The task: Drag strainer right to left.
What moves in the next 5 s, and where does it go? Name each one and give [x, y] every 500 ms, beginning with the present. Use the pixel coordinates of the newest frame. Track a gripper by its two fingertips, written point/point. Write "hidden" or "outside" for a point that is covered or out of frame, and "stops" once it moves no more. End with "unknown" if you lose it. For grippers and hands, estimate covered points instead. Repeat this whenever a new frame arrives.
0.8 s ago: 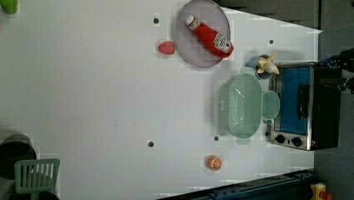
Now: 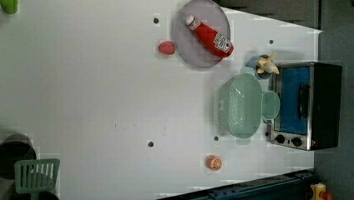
green oval strainer: [241, 106] [241, 106] [239, 106] [237, 106] [234, 106] [227, 105] [217, 104] [204, 103] [190, 102] [177, 101] [166, 102]
black robot gripper: outside [245, 112]/[256, 134] [240, 109]/[248, 132] [232, 104]/[237, 128] [225, 99]/[226, 124] [214, 97]/[213, 122] [202, 95]/[200, 121] [185, 93]/[184, 120] [173, 94]/[175, 121] [160, 90]/[162, 118] [147, 89]/[148, 119]

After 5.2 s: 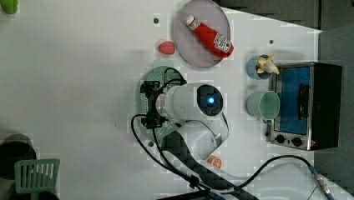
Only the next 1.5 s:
green oval strainer: [161, 102] [154, 103] [149, 106] [145, 107]
black robot gripper: [141, 89]/[142, 119] [145, 92]/[149, 122] [158, 99]/[166, 128] [166, 104]/[179, 132]

